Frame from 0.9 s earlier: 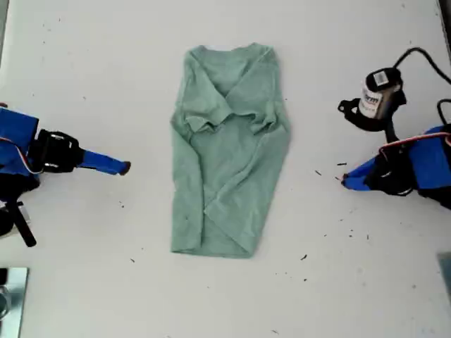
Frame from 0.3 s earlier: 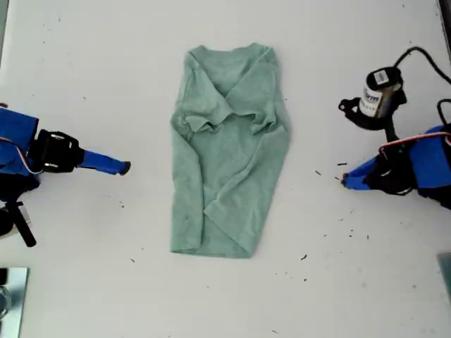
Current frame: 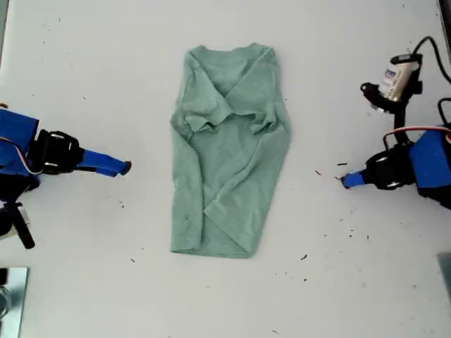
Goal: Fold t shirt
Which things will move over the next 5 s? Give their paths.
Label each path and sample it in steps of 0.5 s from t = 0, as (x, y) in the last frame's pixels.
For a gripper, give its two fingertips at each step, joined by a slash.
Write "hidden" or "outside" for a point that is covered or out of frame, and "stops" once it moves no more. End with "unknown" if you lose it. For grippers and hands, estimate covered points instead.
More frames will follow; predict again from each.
green t-shirt: (227, 149) (227, 149) (227, 149) (227, 149) (227, 149) (229, 149) (223, 178) (225, 135) (225, 123) (223, 118) (223, 118)
robot's left gripper: (120, 176)/(125, 175) (111, 181)/(111, 181) (98, 223)/(98, 223) (129, 236)/(145, 244) (163, 219)/(184, 229) (175, 226)/(177, 227) (188, 264)/(188, 265) (208, 165)/(208, 165) (174, 68)/(198, 63) (130, 99)/(142, 93) (123, 161)/(128, 159)
robot's right gripper: (351, 179)/(349, 179) (340, 178)/(337, 177) (296, 209)/(294, 210) (271, 219)/(239, 230) (273, 221)/(242, 232) (269, 225)/(267, 226) (252, 245)/(251, 246) (241, 136)/(239, 136) (264, 59)/(238, 60) (331, 106)/(315, 105) (349, 162)/(347, 162)

